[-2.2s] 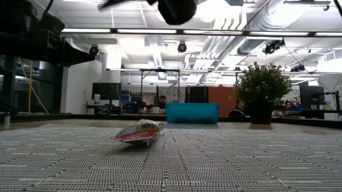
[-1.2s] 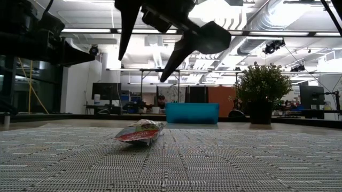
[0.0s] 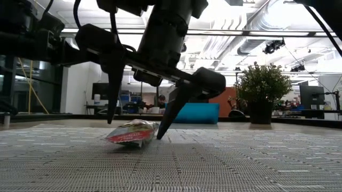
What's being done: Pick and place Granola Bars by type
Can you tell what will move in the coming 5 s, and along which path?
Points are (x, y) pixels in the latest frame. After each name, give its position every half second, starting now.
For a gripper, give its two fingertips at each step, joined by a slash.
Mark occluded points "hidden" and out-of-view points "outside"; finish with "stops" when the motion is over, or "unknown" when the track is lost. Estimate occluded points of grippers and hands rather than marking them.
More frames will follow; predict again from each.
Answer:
wrapped granola bar: (133, 133) (133, 133) (133, 93) (133, 53) (133, 21) hidden hidden hidden hidden hidden hidden
robot's right gripper: (105, 132)/(152, 147) (120, 138)/(151, 146) (127, 140)/(148, 146) (113, 111)/(123, 115) (137, 3)/(146, 12) outside outside outside outside outside outside

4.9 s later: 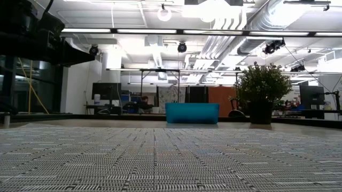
robot's right gripper: outside outside outside outside outside outside (261, 23)/(261, 23) (264, 18)/(264, 18) (272, 17)/(272, 17) (268, 31)/(268, 31) (267, 49)/(267, 49)

